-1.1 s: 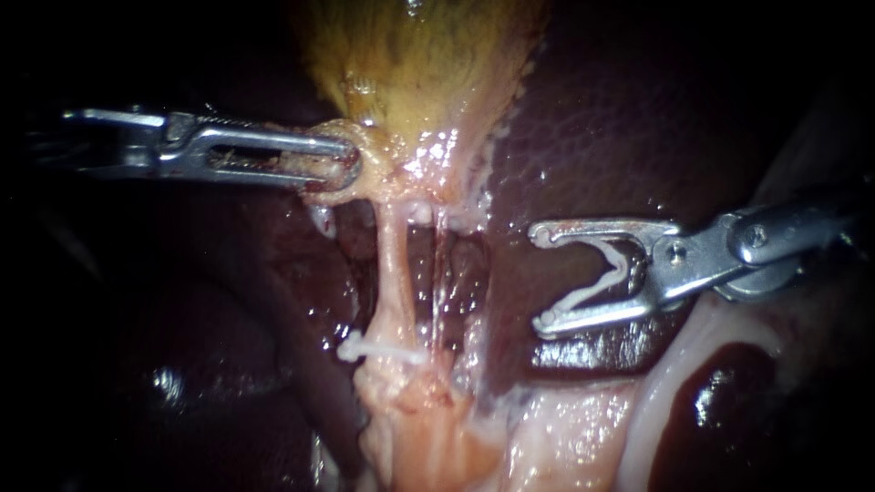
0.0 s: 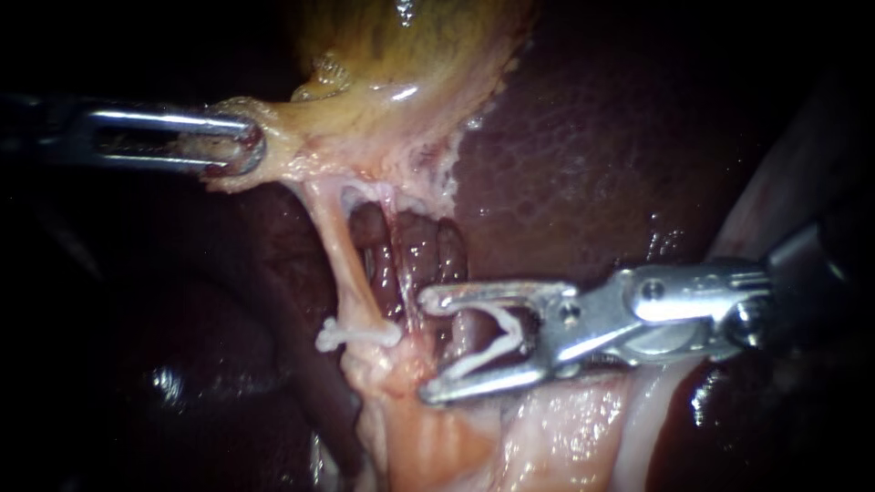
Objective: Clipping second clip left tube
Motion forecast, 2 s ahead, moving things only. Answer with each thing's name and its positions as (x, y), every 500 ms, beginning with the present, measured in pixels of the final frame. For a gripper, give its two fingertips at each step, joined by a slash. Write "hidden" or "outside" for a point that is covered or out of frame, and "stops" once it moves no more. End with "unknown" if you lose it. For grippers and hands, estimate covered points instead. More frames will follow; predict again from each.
white surgical clip: (481, 338) (440, 349) (399, 360) (358, 372) (347, 373)
right gripper: (421, 298)/(422, 395) (380, 311)/(383, 406) (338, 323)/(344, 418) (297, 336)/(305, 429) (290, 362)/(293, 406)

